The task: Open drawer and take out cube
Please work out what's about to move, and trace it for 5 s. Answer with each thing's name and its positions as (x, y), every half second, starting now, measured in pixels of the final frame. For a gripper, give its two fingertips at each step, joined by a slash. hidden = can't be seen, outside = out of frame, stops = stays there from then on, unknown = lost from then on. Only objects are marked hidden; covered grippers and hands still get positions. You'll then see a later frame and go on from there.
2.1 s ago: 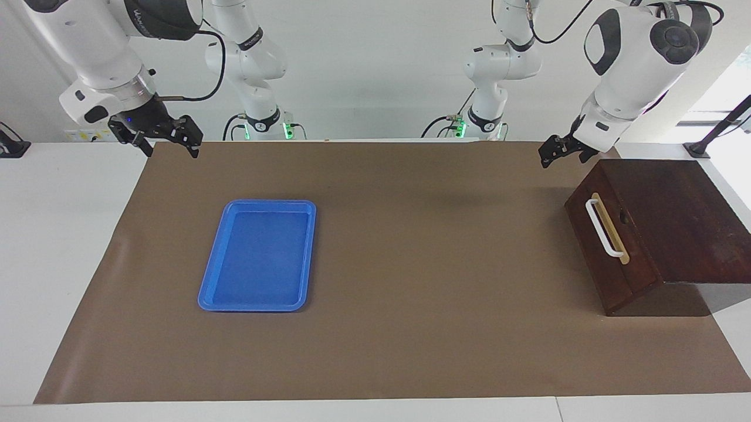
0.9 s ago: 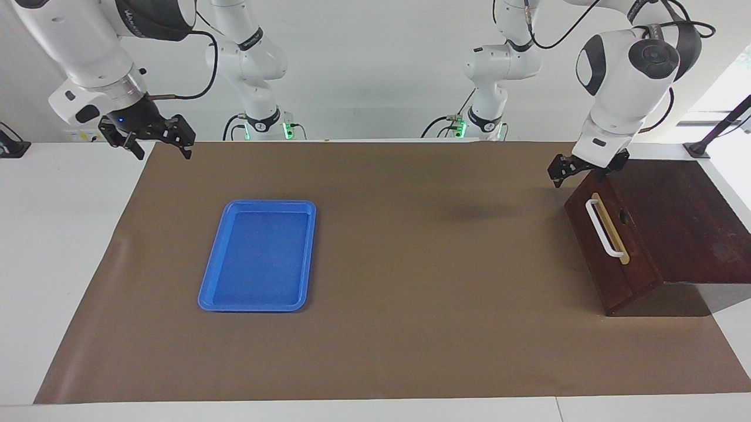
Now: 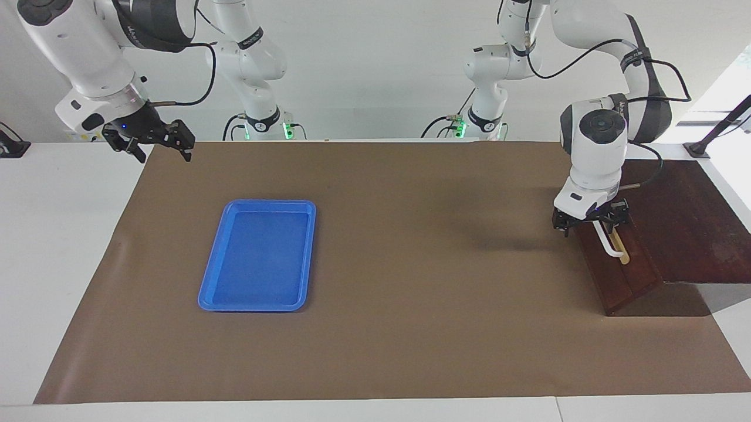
wooden drawer with white handle: (647, 232) (647, 232) (647, 232) (647, 232) (607, 232) (592, 232) stops
yellow cube: hidden hidden hidden hidden (593, 215) (576, 215) (573, 216) (573, 216) (573, 216) (572, 216) (565, 210)
robot's left gripper: (569, 234)/(609, 230) (567, 238)/(606, 234) (569, 239)/(609, 236) (571, 242)/(610, 238) (522, 247)/(558, 239) (506, 245)/(541, 236) (559, 230)/(588, 215) (589, 225)/(600, 201) (582, 228)/(579, 200) (579, 226)/(575, 210) (583, 218)/(577, 201)
robot's right gripper: (144, 159)/(186, 158) (151, 160)/(192, 158) (172, 163)/(206, 169) (205, 167)/(231, 179) (240, 170)/(259, 189) (268, 169)/(282, 193) (297, 176)/(307, 201) (316, 178)/(324, 205) (321, 177)/(329, 204) (324, 177)/(332, 204) (329, 179)/(336, 207)

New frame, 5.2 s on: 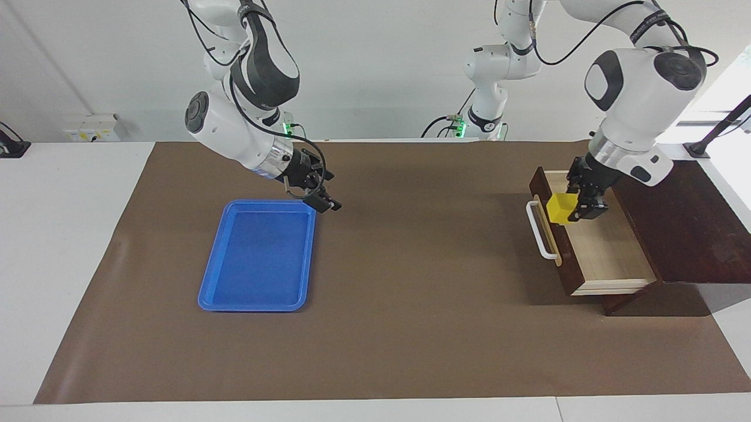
wooden drawer with white handle: (589, 232) (589, 232) (589, 232) (589, 232) (589, 232) (589, 232) (589, 232) (589, 232) (589, 232) (611, 232) (633, 231)
yellow cube: (562, 207) (475, 208) (410, 204) (408, 205) (406, 206) (406, 206) (405, 206) (403, 206) (356, 213) (326, 217) (297, 221)
robot's left gripper: (556, 220)/(550, 202) (464, 218)/(455, 202) (419, 214)/(412, 199) (418, 216)/(411, 201) (414, 217)/(408, 202) (414, 217)/(408, 202) (414, 217)/(408, 202) (423, 221)/(414, 198) (517, 239)/(503, 210) (587, 239)/(575, 209) (612, 231)/(603, 202)
robot's right gripper: (333, 180)/(339, 207) (355, 190)/(361, 217) (375, 203)/(381, 231) (391, 209)/(398, 238) (398, 199)/(407, 226) (396, 197)/(405, 225) (400, 205)/(404, 222) (397, 205)/(401, 222) (327, 214)/(327, 234) (265, 223)/(264, 242) (277, 221)/(276, 239)

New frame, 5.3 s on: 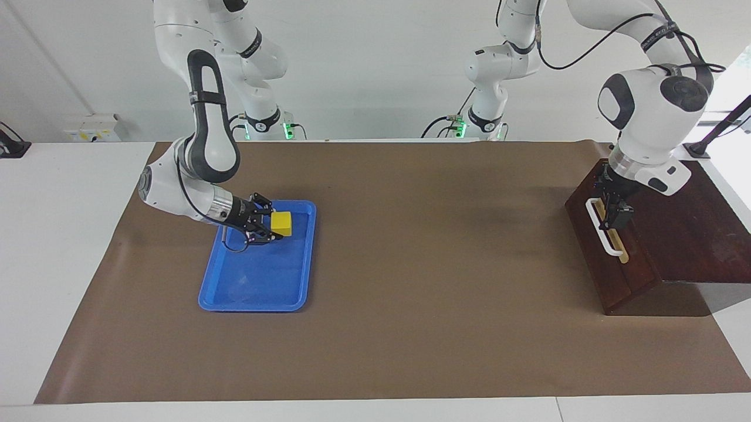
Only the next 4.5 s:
robot's left gripper: (603, 219)/(594, 189) (568, 172)/(594, 152) (558, 167)/(593, 156) (550, 163)/(586, 155) (548, 163)/(585, 155) (548, 163)/(584, 155) stops
robot's right gripper: (282, 220)/(281, 237) (287, 218)/(287, 235) (288, 218)/(288, 236) (288, 212)/(289, 239) (268, 212)/(269, 241) (216, 181)/(238, 200) (154, 170)/(197, 166) (143, 170)/(186, 164) stops

